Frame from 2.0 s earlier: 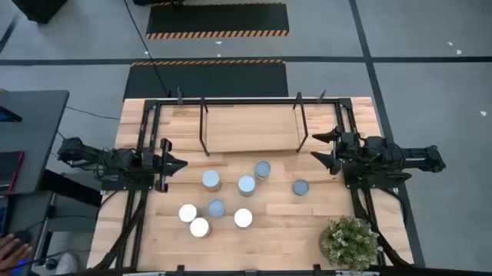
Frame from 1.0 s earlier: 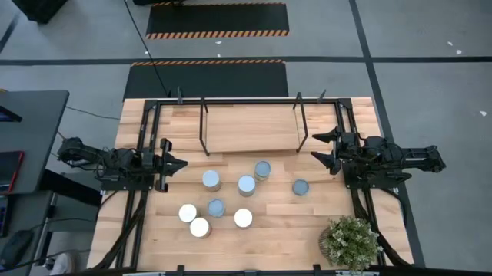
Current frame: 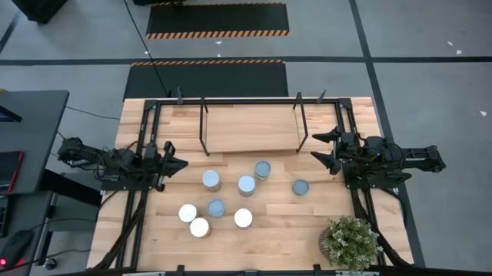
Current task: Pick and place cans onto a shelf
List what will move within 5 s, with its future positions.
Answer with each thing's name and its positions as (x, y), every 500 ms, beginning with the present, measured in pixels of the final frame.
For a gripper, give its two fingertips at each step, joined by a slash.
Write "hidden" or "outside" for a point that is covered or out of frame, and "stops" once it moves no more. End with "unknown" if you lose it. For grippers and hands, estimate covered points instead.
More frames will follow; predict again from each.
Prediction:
tin can with silver lid: (211, 181) (211, 181) (211, 181) (211, 181) (211, 181) (220, 181) (226, 181) (228, 181) (228, 181) (228, 181) (228, 173)
robot's left gripper: (188, 163)/(188, 164) (186, 173)/(186, 174) (199, 172)/(198, 180) (196, 167)/(196, 182) (200, 173)/(204, 188) (213, 173)/(217, 188) (220, 173)/(223, 187) (221, 174)/(224, 187) (222, 169)/(225, 188) (228, 168)/(231, 187) (228, 167)/(231, 182)
robot's right gripper: (310, 152)/(312, 136) (310, 152)/(312, 136) (316, 144)/(317, 128) (317, 147)/(317, 131) (305, 152)/(307, 133) (300, 151)/(303, 132) (297, 156)/(299, 136) (293, 154)/(296, 133) (290, 156)/(291, 135) stops

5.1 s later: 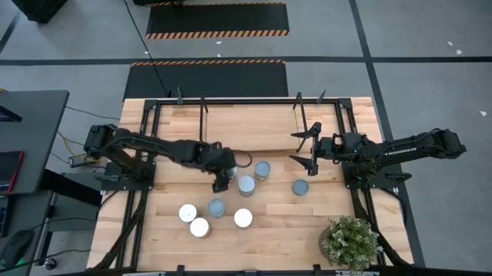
tin can with silver lid: (228, 171) (226, 128) (224, 118) (222, 120) (226, 123) (231, 124) (229, 125) (230, 123) (226, 123) (220, 121) (218, 120)
robot's left gripper: (228, 162)/(231, 177) (225, 118)/(230, 133) (220, 107)/(226, 120) (219, 110)/(225, 123) (223, 114)/(229, 127) (228, 117)/(233, 130) (225, 112)/(231, 128) (236, 101)/(243, 119) (228, 103)/(237, 120) (224, 97)/(231, 114) (237, 122)/(241, 140)

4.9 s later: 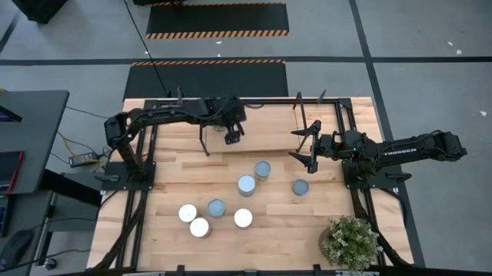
tin can with silver lid: (247, 186) (247, 186) (247, 186) (247, 186) (248, 186) (247, 186) (243, 177) (231, 143) (225, 136) stops
robot's left gripper: (236, 113)/(240, 131) (233, 152)/(234, 171) (233, 173)/(234, 192) (245, 175)/(246, 195) (251, 178)/(251, 197) (251, 178)/(253, 197) (247, 170)/(249, 187) (232, 133)/(240, 146) (223, 129)/(232, 142) (222, 125)/(231, 142) (229, 123)/(236, 141)

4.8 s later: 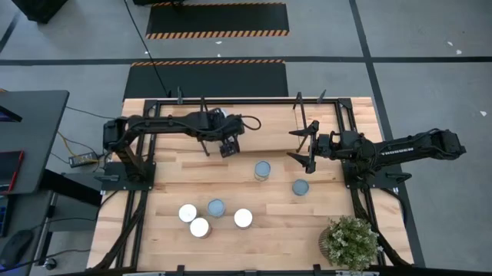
robot's left gripper: (225, 124)/(232, 141) (231, 121)/(238, 139) (220, 121)/(228, 139) (225, 123)/(231, 142) (227, 167)/(230, 187) (190, 190)/(199, 209) (156, 199)/(169, 217) (167, 209)/(176, 226) (185, 205)/(190, 225) (189, 205)/(193, 221) (203, 170)/(208, 186)
robot's right gripper: (286, 152)/(289, 133) (286, 154)/(288, 134) (286, 154)/(288, 134) (286, 154)/(288, 134) (277, 159)/(279, 139) (269, 163)/(270, 143) stops

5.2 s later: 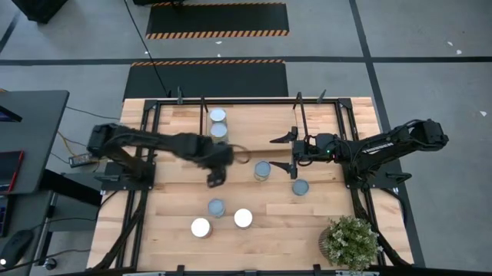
robot's left gripper: (217, 158)/(221, 173) (243, 128)/(248, 143) (238, 113)/(243, 126) (237, 114)/(242, 128) (235, 111)/(240, 126) (236, 110)/(241, 126) (237, 112)/(241, 127) (239, 115)/(241, 132) (237, 114)/(240, 130) (236, 116)/(239, 134) (238, 109)/(241, 128)
robot's right gripper: (269, 162)/(270, 142) (273, 158)/(275, 138) (279, 157)/(281, 138) stops

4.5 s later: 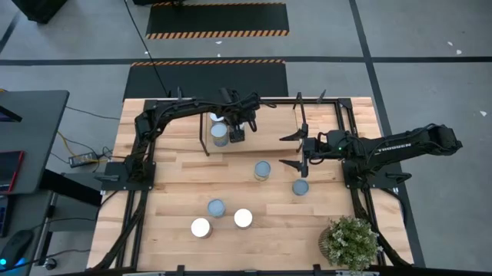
robot's left gripper: (236, 116)/(239, 134) (238, 109)/(241, 128) (236, 104)/(239, 123) (244, 104)/(249, 124) (233, 149)/(239, 169) (230, 182)/(232, 205) (227, 200)/(234, 221) (229, 210)/(239, 231) (239, 207)/(250, 226) (240, 207)/(250, 222) (238, 194)/(244, 210)

